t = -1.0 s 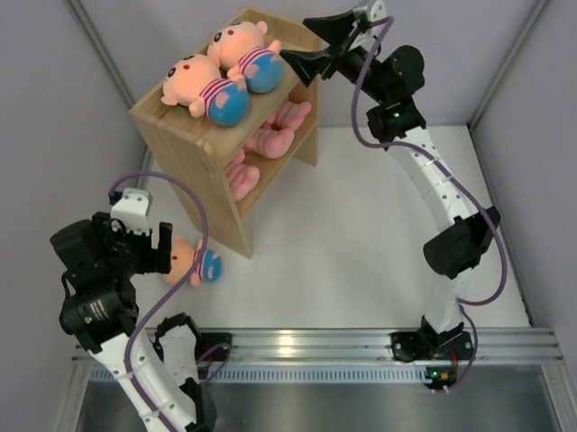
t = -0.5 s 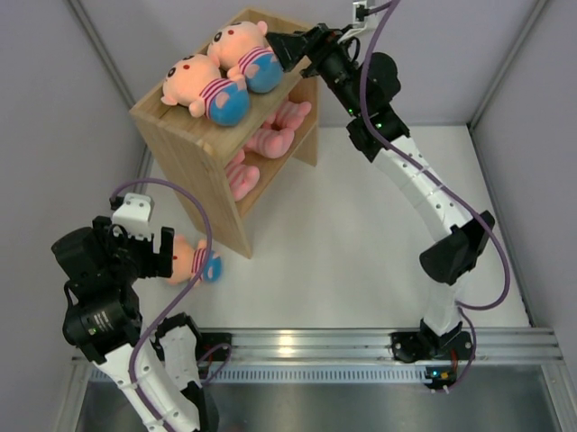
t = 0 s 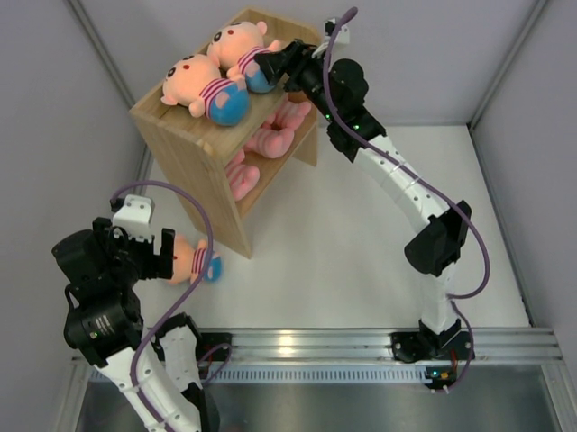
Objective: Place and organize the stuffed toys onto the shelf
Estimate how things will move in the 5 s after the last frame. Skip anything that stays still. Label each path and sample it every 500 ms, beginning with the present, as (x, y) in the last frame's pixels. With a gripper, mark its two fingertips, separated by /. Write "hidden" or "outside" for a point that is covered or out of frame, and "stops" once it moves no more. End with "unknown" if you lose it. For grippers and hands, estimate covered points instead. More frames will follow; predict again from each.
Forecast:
boy plush doll with blue shorts: (205, 89) (203, 90) (196, 98) stops
boy plush doll with blue shorts: (246, 56) (240, 58) (233, 66) stops
boy plush doll with blue shorts: (189, 261) (189, 261) (189, 261) (189, 261) (189, 261) (189, 259) (188, 257) (182, 239) (176, 223) (174, 222) (169, 212)
robot's left gripper: (131, 241)/(171, 247) (131, 241)/(171, 247) (130, 241)/(171, 247) (128, 246)/(167, 250) (142, 267)/(174, 268) (153, 261)/(180, 264) (176, 269)/(180, 270) (160, 237)/(161, 237) (152, 228)/(154, 228) (147, 235)/(150, 235) (139, 217)/(142, 217)
robot's right gripper: (255, 57)/(276, 58) (255, 63)/(258, 63) (246, 70)/(249, 70) (241, 69)/(260, 66) (256, 51)/(279, 43) (268, 57)/(292, 44) (284, 46)/(313, 32) (293, 81)/(321, 51) (261, 206)/(262, 162) (238, 233)/(237, 193) (238, 245)/(233, 210)

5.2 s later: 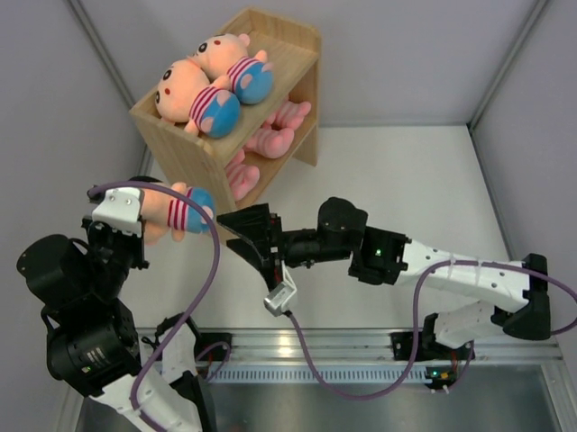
boy plush doll with blue shorts: (168, 209) (168, 208) (167, 209) (188, 156) (212, 94) (240, 35) (273, 9) (278, 10) (272, 19) (264, 26) (262, 30)
robot's left gripper: (140, 217)/(142, 217) (141, 217)/(143, 217) (141, 217)/(144, 218) (139, 219)/(149, 222) (112, 222)/(168, 238) (112, 223)/(169, 239) (117, 223)/(171, 238) (122, 224)/(173, 237) (124, 225)/(173, 239) (123, 226)/(173, 240) (126, 229)/(175, 243)
robot's right gripper: (227, 243)/(217, 220) (218, 226)/(199, 220) (209, 223)/(190, 217) (197, 221)/(196, 221) (211, 178)/(210, 177) (282, 44)/(282, 42) (301, 20)/(301, 19) (299, 28)/(302, 22) (288, 47)/(292, 36) (281, 60)/(289, 33) (285, 65)/(300, 25)

